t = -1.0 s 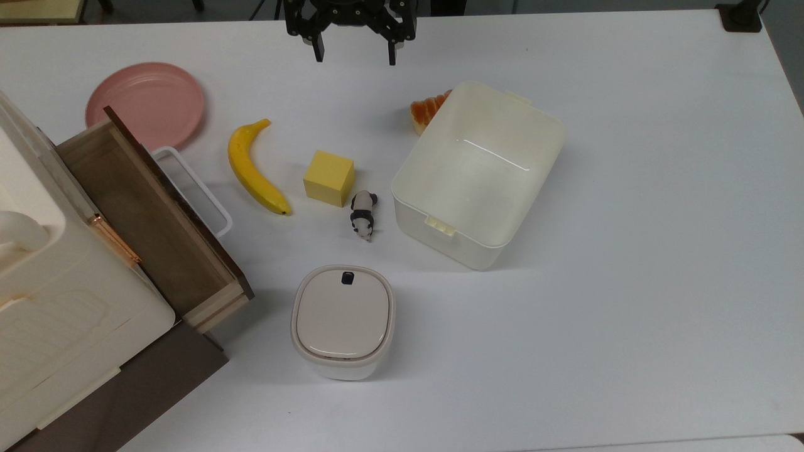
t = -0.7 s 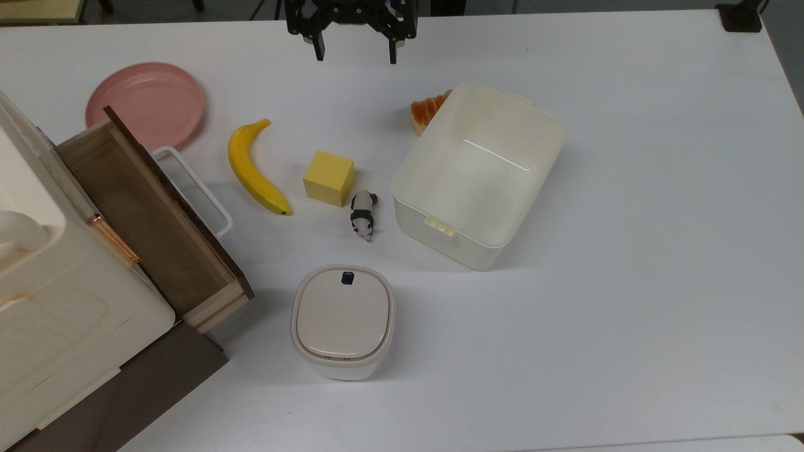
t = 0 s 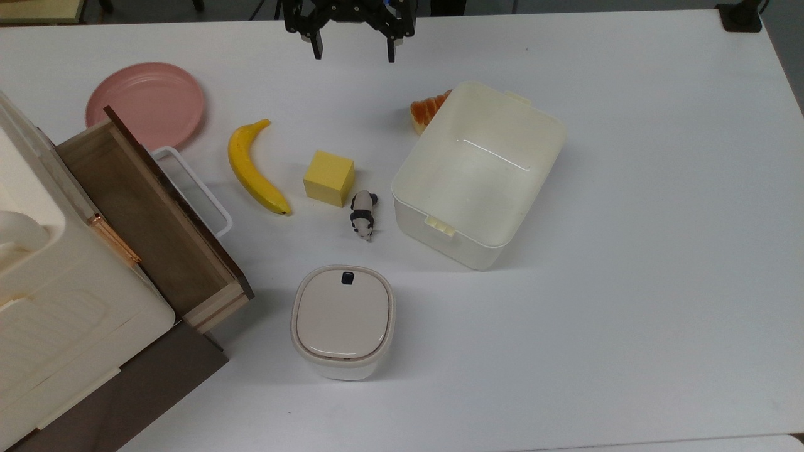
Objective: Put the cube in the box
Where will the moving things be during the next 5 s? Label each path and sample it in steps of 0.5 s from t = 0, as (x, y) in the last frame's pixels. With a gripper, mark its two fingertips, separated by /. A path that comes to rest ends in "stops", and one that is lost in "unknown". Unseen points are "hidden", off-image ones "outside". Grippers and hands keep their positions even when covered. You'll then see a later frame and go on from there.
yellow cube: (329, 178) (329, 178) (329, 178) (329, 178) (329, 178) (329, 178) (329, 178) (329, 178) (328, 179) (325, 182) (316, 158)
gripper: (322, 55)/(388, 58) (322, 58)/(388, 60) (289, 75)/(353, 82) (273, 103)/(331, 113) (279, 129)/(333, 139) (285, 150)/(336, 163) (297, 159)/(346, 174) (303, 161)/(352, 176) (309, 171)/(356, 184) (313, 178)/(346, 187) (300, 157)/(337, 166)

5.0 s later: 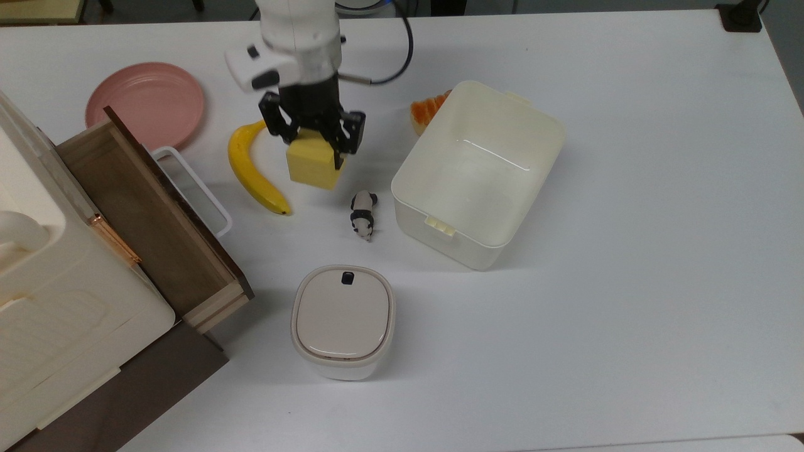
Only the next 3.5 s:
yellow cube: (315, 158) (364, 139) (440, 142) (446, 205) stops
gripper: (301, 158)/(337, 167) (344, 141)/(384, 147) (423, 132)/(466, 134) (425, 121)/(488, 125) (414, 100)/(477, 106) (343, 62)/(407, 78) (308, 40)/(375, 48) (306, 40)/(372, 47)

